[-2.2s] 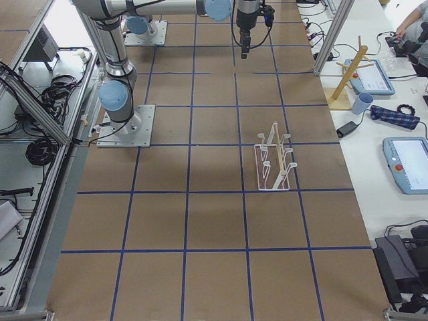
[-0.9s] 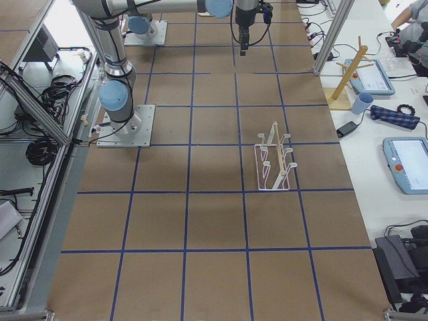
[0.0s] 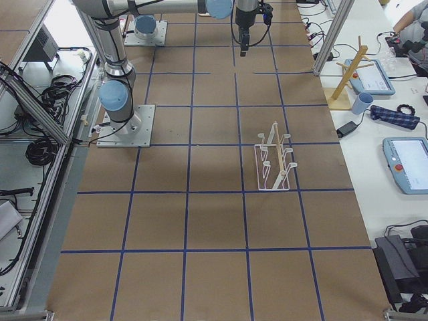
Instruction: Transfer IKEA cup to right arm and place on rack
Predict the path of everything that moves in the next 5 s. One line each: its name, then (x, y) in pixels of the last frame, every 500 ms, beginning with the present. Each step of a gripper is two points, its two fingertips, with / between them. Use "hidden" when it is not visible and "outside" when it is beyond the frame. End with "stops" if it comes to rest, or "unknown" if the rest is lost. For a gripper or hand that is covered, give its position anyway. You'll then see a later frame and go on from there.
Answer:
robot's left gripper: outside outside outside outside outside outside outside outside/(222, 1) (225, 1)/(225, 1) outside outside

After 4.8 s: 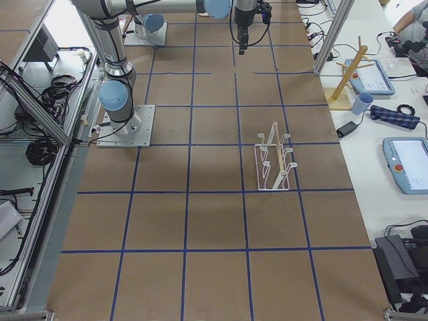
robot's right gripper: (240, 40)/(242, 54) (239, 31)/(241, 47) (236, 22)/(245, 38) (238, 27)/(255, 37) (246, 9)/(266, 17) (239, 1)/(258, 6) outside/(259, 2) outside outside outside outside

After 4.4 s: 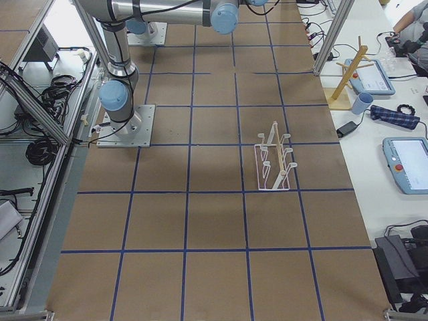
light blue cup: hidden hidden hidden hidden hidden hidden (254, 73) (257, 94) (259, 116) (260, 126) (261, 129)
robot's left gripper: outside outside outside (242, 3)/outside (242, 2)/outside outside outside outside outside outside/(224, 2) outside
robot's right gripper: outside outside outside outside (244, 9)/(258, 14) (245, 39)/(259, 43) (252, 79)/(267, 81) (260, 115)/(276, 118) (256, 120)/(272, 124) (254, 122)/(269, 126) (255, 125)/(271, 128)

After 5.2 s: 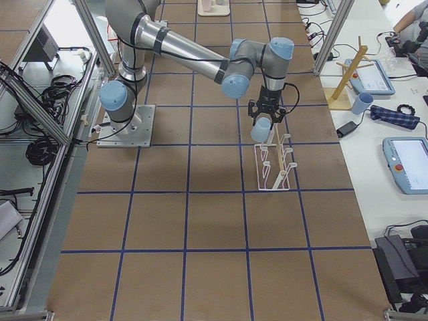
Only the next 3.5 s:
light blue cup: (261, 130) (260, 135) (259, 140) stops
robot's right gripper: (255, 126)/(270, 130) (255, 128)/(270, 132) (252, 127)/(273, 132) (258, 112)/(280, 117) (255, 74)/(273, 82) (250, 46)/(256, 59) (249, 47)/(251, 60) (246, 44)/(247, 57)

